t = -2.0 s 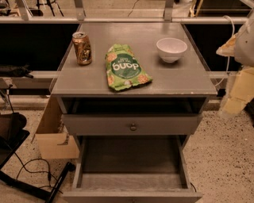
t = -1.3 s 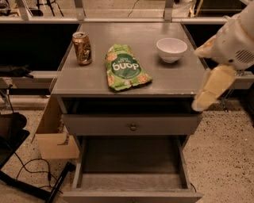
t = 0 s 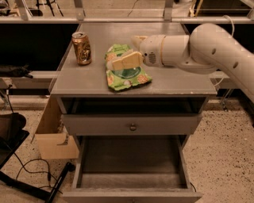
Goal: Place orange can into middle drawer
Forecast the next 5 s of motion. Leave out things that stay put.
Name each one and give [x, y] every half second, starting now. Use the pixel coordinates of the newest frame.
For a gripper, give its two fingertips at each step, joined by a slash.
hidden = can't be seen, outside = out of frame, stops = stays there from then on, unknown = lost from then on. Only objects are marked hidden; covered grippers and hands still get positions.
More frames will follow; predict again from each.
orange can: [82, 48] [82, 48] [82, 48] [82, 48] [82, 48] [82, 48] [81, 48] [78, 49] [78, 49] [86, 41] [90, 49]
robot gripper: [108, 66]/[131, 38] [103, 62]/[129, 36] [95, 57]/[121, 32] [85, 52]/[111, 27] [76, 46]/[101, 22] [67, 50]/[91, 28] [63, 55]/[83, 35] [66, 50]/[78, 38] [66, 49]/[77, 38] [74, 41]/[87, 29] [77, 51]/[92, 33]

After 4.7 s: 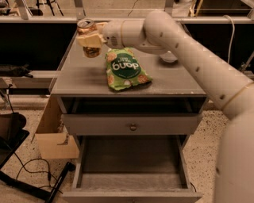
orange can: [89, 38] [91, 54] [93, 85] [97, 114] [100, 123] [106, 139] [117, 153] [123, 159] [123, 158] [123, 159] [126, 162]
robot gripper: [77, 39]/[90, 25] [77, 56]/[93, 37] [78, 88]/[96, 68] [81, 118]/[100, 97] [85, 128]/[104, 107] [93, 143]/[109, 123] [107, 157]/[119, 139] [114, 163]/[123, 146] [114, 165]/[122, 147] [116, 167]/[122, 149] [120, 171]/[125, 152]

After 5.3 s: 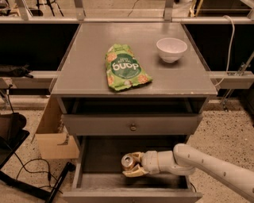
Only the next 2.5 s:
orange can: [129, 164] [128, 164] [130, 168] [132, 173] stops
robot gripper: [123, 173]/[127, 155] [122, 173]/[127, 155] [125, 180]/[128, 150] [129, 188]/[129, 146] [135, 194]/[131, 149] [139, 198]/[133, 150]

